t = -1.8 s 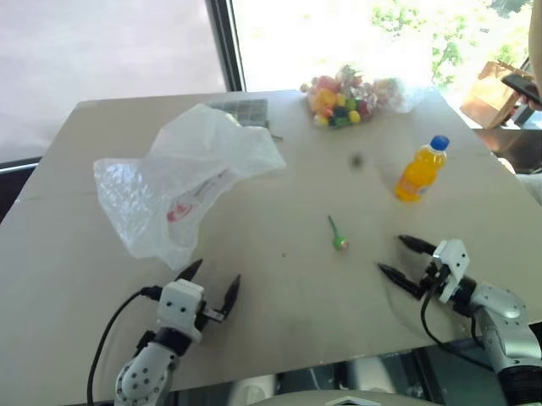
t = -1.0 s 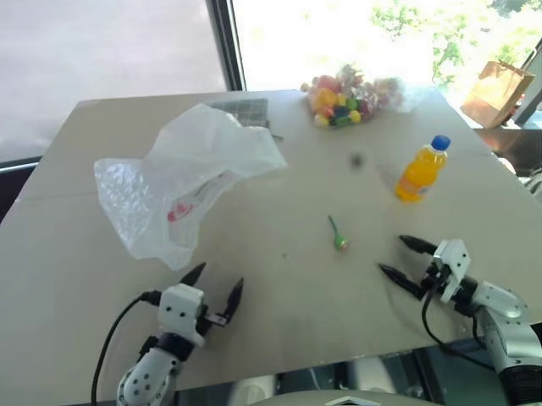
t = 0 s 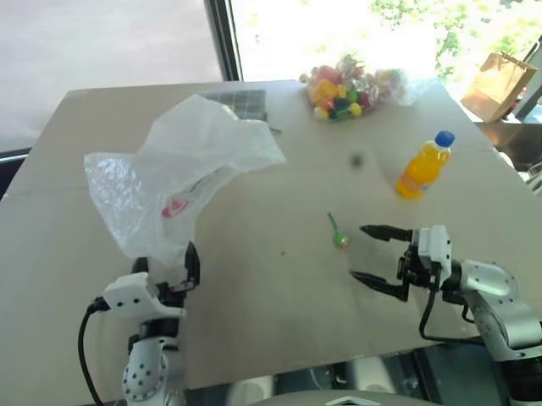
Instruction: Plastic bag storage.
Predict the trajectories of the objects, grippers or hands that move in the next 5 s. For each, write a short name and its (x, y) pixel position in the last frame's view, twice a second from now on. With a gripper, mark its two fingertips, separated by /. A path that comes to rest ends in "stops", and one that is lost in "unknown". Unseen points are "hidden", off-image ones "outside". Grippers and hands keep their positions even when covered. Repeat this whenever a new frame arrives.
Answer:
white translucent plastic bag: (174, 171) (179, 173) (184, 174) (185, 178) (196, 182) (200, 183) (200, 181) (200, 182) (199, 183) (194, 184) (191, 185)
green lollipop: (338, 235) (333, 229) (329, 224) (303, 211) hidden (228, 217) (227, 213) (238, 212) (242, 212) (238, 209) (237, 201)
orange soda bottle with blue cap: (424, 167) (422, 166) (420, 165) (413, 163) (418, 164) (415, 163) (415, 163) (417, 162) (384, 167) (299, 171) (246, 160)
left gripper: (142, 251)/(191, 242) (172, 249)/(205, 243) (202, 247)/(219, 244) (239, 248)/(244, 248) (246, 250)/(251, 250) (244, 244)/(249, 244) (229, 237)/(234, 238) (230, 239)/(235, 240) (233, 241)/(238, 241) (238, 241)/(243, 243) (243, 243)/(248, 244)
right gripper: (349, 271)/(359, 228) (339, 257)/(348, 225) (329, 243)/(336, 223) (301, 222)/(306, 212) (288, 225)/(300, 204) (318, 235)/(336, 210) (400, 199)/(440, 193) (395, 182)/(432, 176) (359, 180)/(391, 170) (279, 183)/(298, 168) (239, 183)/(250, 169)

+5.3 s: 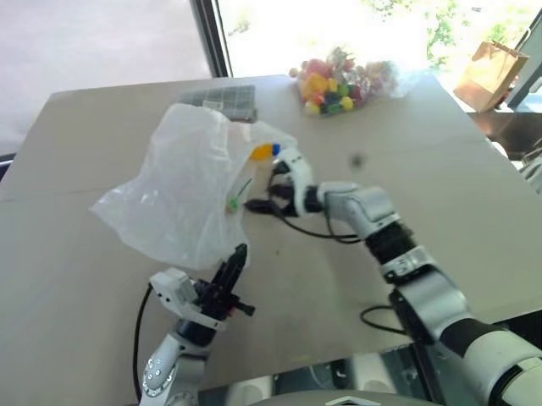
white translucent plastic bag: (191, 185) (185, 186) (185, 187) (183, 189) (181, 190) (208, 179) (255, 171) (257, 171) (256, 172) (248, 176) (246, 175)
left gripper: (241, 244)/(246, 245) (242, 245)/(247, 246) (239, 248)/(245, 249) (235, 252)/(240, 253) (230, 255)/(235, 257) (237, 250)/(242, 251) (245, 247)/(250, 249) (263, 249)/(268, 251) (285, 255)/(289, 258) (291, 252)/(297, 258) (287, 244)/(307, 258)
right gripper: (243, 205)/(266, 189) (268, 161)/(294, 147) (260, 146)/(282, 134) (265, 143)/(278, 135) (269, 140)/(274, 136) (308, 104)/(314, 97) (369, 88)/(385, 71) (353, 152)/(380, 148) (339, 205)/(356, 188) (289, 233)/(301, 205) (286, 226)/(299, 199)

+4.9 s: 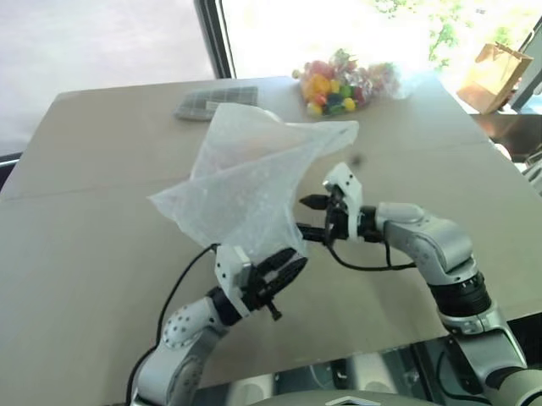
white translucent plastic bag: (246, 176) (246, 173) (247, 173) (247, 173) (243, 174) (237, 178) (231, 181) (232, 177) (239, 162) (265, 111) (292, 59)
left gripper: (296, 249)/(307, 258) (277, 229)/(313, 252) (288, 216)/(320, 237) (293, 215)/(313, 229) (294, 229)/(299, 232) (279, 242)/(284, 244) (265, 255)/(269, 257) (248, 237)/(253, 239) (221, 178)/(226, 180) (174, 89)/(181, 90) (127, 0)/(135, 0)
right gripper: (288, 228)/(299, 200) (286, 217)/(303, 192) (294, 211)/(313, 187) (294, 213)/(316, 190) (296, 206)/(316, 184) (305, 185)/(323, 166) (315, 163)/(331, 148) (325, 156)/(328, 153) (329, 169)/(330, 167) (371, 85)/(373, 83) (412, 0)/(417, 0)

